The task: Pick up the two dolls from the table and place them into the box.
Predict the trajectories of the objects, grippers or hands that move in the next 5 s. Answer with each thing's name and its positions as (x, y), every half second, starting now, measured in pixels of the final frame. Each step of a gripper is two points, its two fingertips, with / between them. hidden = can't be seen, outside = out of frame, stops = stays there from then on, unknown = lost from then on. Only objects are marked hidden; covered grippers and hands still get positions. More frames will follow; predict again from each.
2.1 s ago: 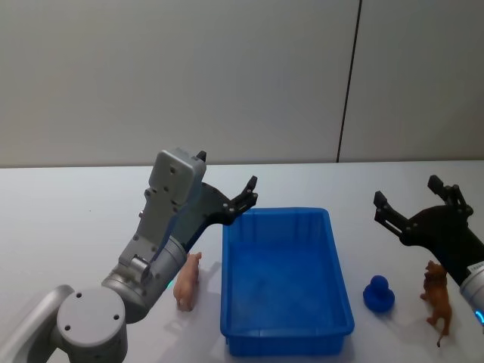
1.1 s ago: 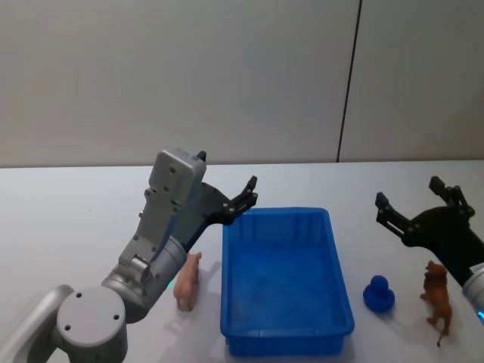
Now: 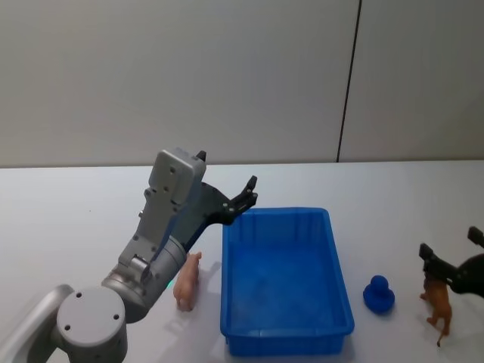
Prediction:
brown toy lion: (437, 296) (437, 296) (437, 296) (436, 295) (434, 293) (440, 264) (432, 215) (395, 186) (340, 191) (307, 242) (303, 295)
robot's right gripper: (423, 251)/(469, 234) (431, 284)/(476, 268) (426, 316)/(469, 301) (420, 329)/(456, 318) (429, 325)/(444, 320) (437, 298)/(448, 294) (434, 249)/(445, 244) (399, 218)/(409, 211) (343, 223)/(351, 216) (300, 245)/(311, 235) (286, 252)/(311, 228)

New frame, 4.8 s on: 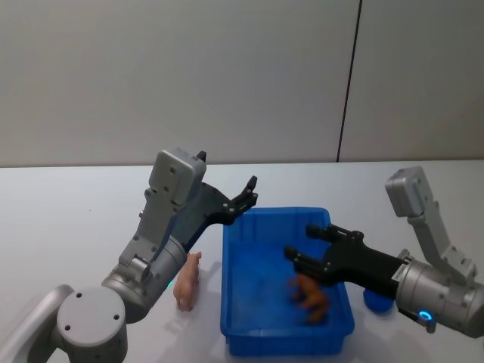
brown toy lion: (309, 297) (297, 293) stops
blue mushroom-shaped toy: (379, 295) (379, 295) (379, 295) (379, 295) (379, 295) (379, 291) (378, 280) (378, 270) (365, 247) (333, 227) (298, 254)
robot's right gripper: (288, 252)/(307, 233) (299, 249)/(331, 220) (338, 264)/(371, 236) (360, 281)/(393, 255) (357, 290)/(388, 264) (357, 300)/(387, 274) (366, 302)/(390, 282) (372, 291)/(386, 279) (363, 251)/(376, 240) (324, 230)/(333, 220) (292, 254)/(309, 233)

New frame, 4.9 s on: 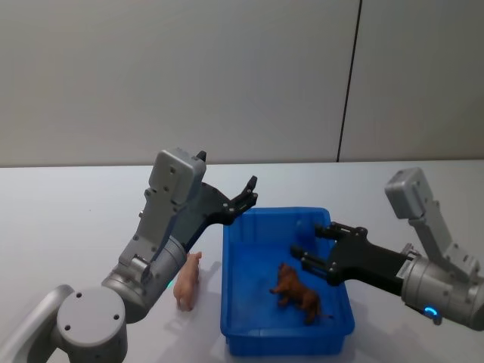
blue mushroom-shaped toy: (306, 237) (266, 321) (258, 313) (254, 309) stops
robot's left gripper: (203, 153)/(251, 177) (203, 153)/(251, 177) (203, 153)/(251, 177) (196, 159)/(245, 183) (163, 199)/(212, 220) (153, 247)/(200, 267) (156, 270)/(201, 290) (154, 281)/(197, 300) (159, 281)/(200, 300) (168, 283)/(195, 296) (169, 290)/(184, 298)
robot's right gripper: (296, 249)/(312, 232) (295, 259)/(322, 227) (335, 257)/(366, 225) (354, 260)/(386, 229) (360, 261)/(392, 230) stops

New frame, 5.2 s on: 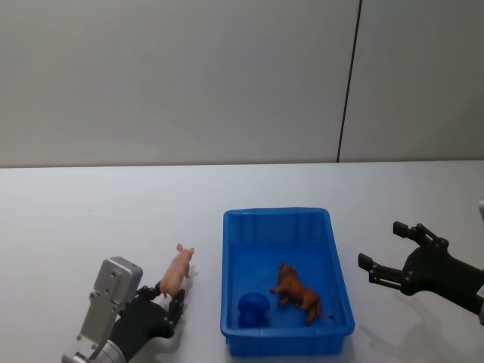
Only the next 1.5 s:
pink toy pig: (176, 273) (171, 220) (209, 190) (248, 189)
robot's left gripper: (164, 284)/(179, 292) (158, 233)/(174, 241) (195, 199)/(211, 209) (238, 200)/(254, 212)

